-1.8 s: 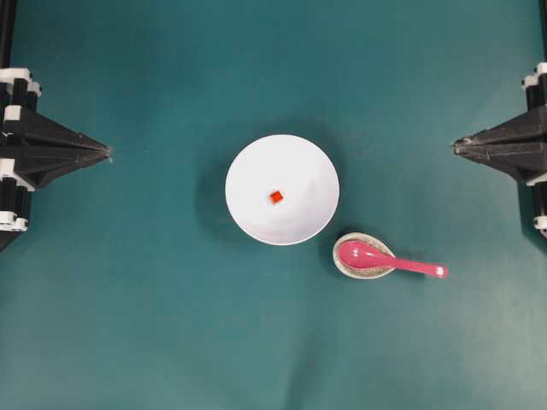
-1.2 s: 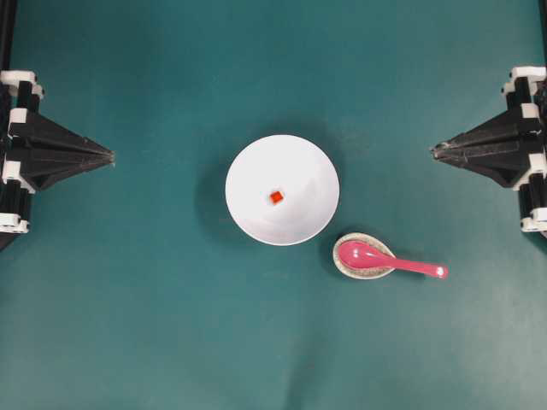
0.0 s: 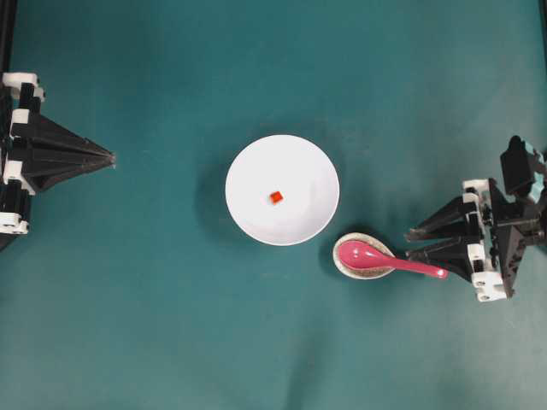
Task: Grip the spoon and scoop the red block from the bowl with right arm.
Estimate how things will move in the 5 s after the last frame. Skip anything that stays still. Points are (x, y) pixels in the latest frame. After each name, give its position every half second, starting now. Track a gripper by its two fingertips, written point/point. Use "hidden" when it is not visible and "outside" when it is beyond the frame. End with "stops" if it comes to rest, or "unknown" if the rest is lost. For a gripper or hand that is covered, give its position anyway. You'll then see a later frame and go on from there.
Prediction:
pink spoon: (387, 260) (387, 260) (387, 260) (387, 260) (387, 258) (382, 266) (375, 275) (360, 261) (348, 239) (372, 249) (391, 254)
right gripper: (406, 235)/(407, 255) (415, 249)/(417, 267) (410, 250)/(410, 271) (406, 253)/(406, 273) (410, 246)/(408, 268) (407, 255)/(406, 275) (404, 267)/(402, 285) (395, 256)/(392, 271) (388, 236)/(384, 249) (411, 249)/(409, 258) (429, 255)/(426, 264)

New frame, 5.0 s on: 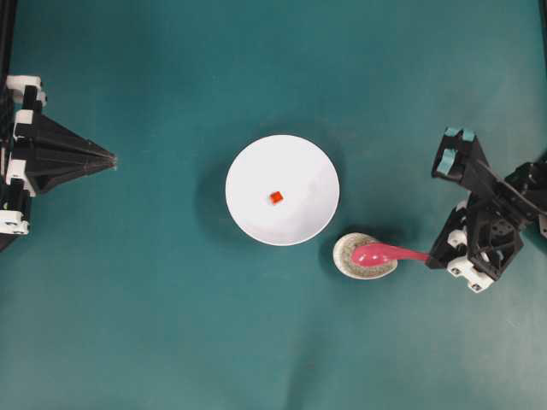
pink spoon: (391, 255) (383, 258) (384, 258) (385, 259) (385, 259) (385, 259) (385, 259) (385, 260) (382, 262) (380, 265) (346, 223)
right gripper: (429, 255)/(426, 264) (424, 247)/(419, 265) (411, 243)/(409, 265) (398, 238)/(398, 266) (404, 240)/(401, 268) (411, 245)/(408, 272) (413, 250)/(411, 276) (410, 253)/(408, 275) (410, 256)/(408, 275) (410, 258)/(408, 276) (384, 215)/(385, 228)

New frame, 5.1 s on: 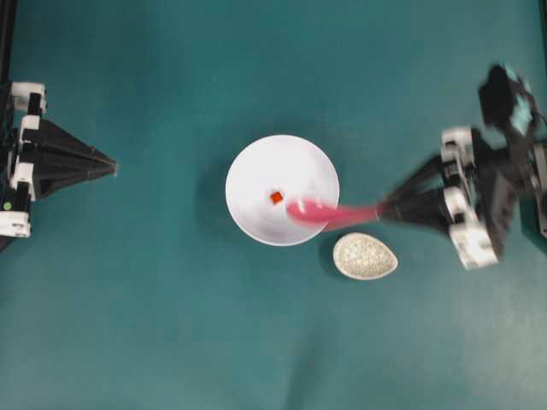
pink spoon: (338, 214) (297, 208) (307, 205) (308, 202) (289, 189) (279, 181) (276, 175) (276, 169) (277, 166) (273, 162) (277, 167)
small red block: (276, 197) (276, 197) (276, 197) (276, 197) (259, 182) (251, 175) (247, 169) (243, 163) (242, 160) (246, 160) (250, 165)
right gripper: (379, 205)/(379, 218) (330, 191)/(330, 201) (330, 193)/(330, 202) (328, 191)/(328, 200) (308, 180)/(308, 188) (298, 173)/(298, 181) (297, 166)/(297, 175) (300, 159)/(300, 168) (302, 155)/(302, 166) (299, 152)/(298, 163) (303, 158)/(301, 169)

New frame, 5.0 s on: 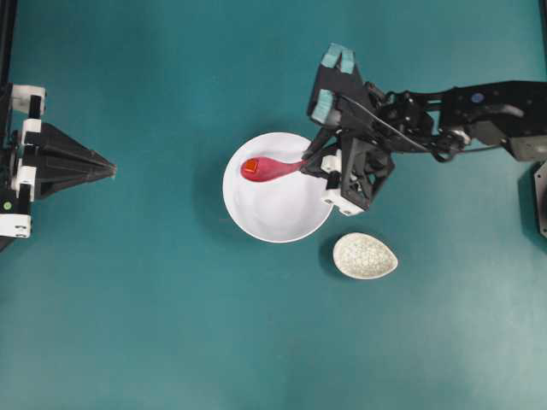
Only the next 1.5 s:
pink spoon: (278, 167) (291, 164) (305, 161) (318, 158)
small red block: (250, 166) (261, 163) (272, 160) (282, 157)
left gripper: (115, 167)/(115, 173) (112, 166)/(112, 171) (109, 165)/(109, 170) (105, 163)/(105, 168)
right gripper: (303, 159)/(302, 169) (320, 154)/(319, 166) (337, 149)/(336, 163) (354, 143)/(353, 161)

